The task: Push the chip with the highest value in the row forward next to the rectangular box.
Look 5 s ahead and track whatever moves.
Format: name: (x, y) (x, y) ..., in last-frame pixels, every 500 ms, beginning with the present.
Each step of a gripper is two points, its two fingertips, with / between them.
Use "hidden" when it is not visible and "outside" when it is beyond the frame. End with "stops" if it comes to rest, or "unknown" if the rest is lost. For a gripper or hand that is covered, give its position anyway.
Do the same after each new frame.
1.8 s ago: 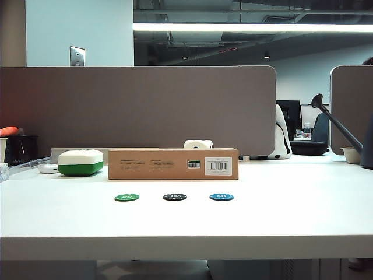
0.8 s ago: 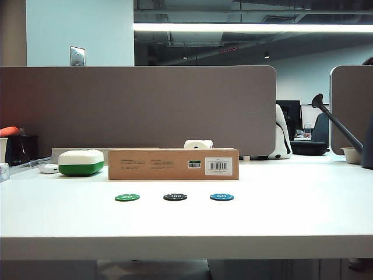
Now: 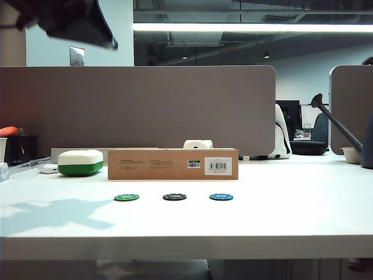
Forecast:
robot's left gripper: (117, 46)/(117, 46) (121, 64)/(121, 64) (126, 86)/(126, 86) (126, 89)/(126, 89) stops
robot's right gripper: outside outside outside outside outside (187, 112)/(187, 112) (159, 187)/(159, 187) (157, 196)/(157, 196) (165, 196)/(165, 196) (167, 203)/(167, 203) (156, 200)/(156, 200)

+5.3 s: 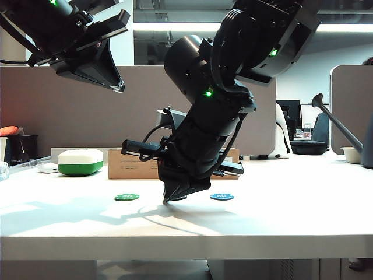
black 100 poker chip: (175, 197) (175, 197) (175, 197) (175, 195) (175, 195) (176, 194) (176, 192) (177, 192) (179, 190) stops
robot's right gripper: (157, 203)/(157, 203) (155, 204)/(155, 204) (166, 203)/(166, 203) (174, 199)/(174, 199) (168, 200)/(168, 200) (168, 199)/(168, 199) (161, 196)/(161, 196) (164, 196)/(164, 196) (182, 192)/(182, 192) (174, 193)/(174, 193) (170, 192)/(170, 192)

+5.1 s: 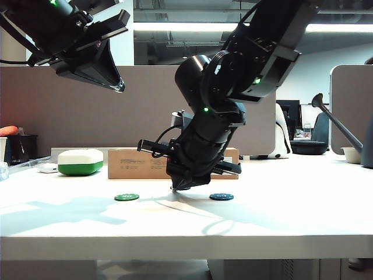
black 100 poker chip: (181, 188) (182, 187) (182, 187) (182, 186) (182, 185) (182, 184) (181, 183) (182, 183) (181, 181) stops
robot's right gripper: (167, 192)/(167, 192) (162, 192)/(162, 192) (170, 188)/(170, 188) (177, 189)/(177, 189) (176, 188)/(176, 188) (174, 187)/(174, 187) (167, 185)/(167, 185) (174, 186)/(174, 186) (177, 184)/(177, 184) stops

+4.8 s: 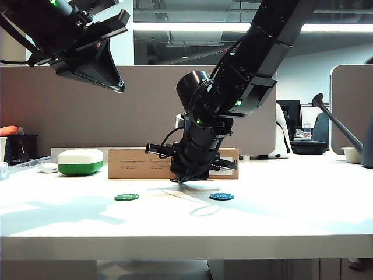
robot's right gripper: (174, 182)/(174, 182) (178, 148)/(178, 148) (212, 103)/(212, 103) outside outside outside outside outside outside outside outside

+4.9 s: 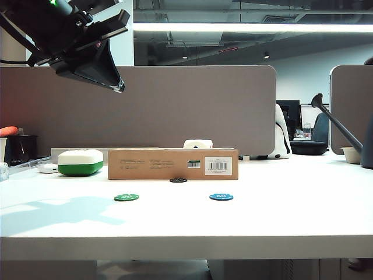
robot's left gripper: (126, 89)/(126, 89) (126, 89)/(126, 89) (126, 89)/(126, 89) (126, 89)/(126, 89) (126, 89)/(126, 89) (126, 89)/(126, 89) (126, 89)/(126, 89) (64, 65)/(64, 65) outside outside outside

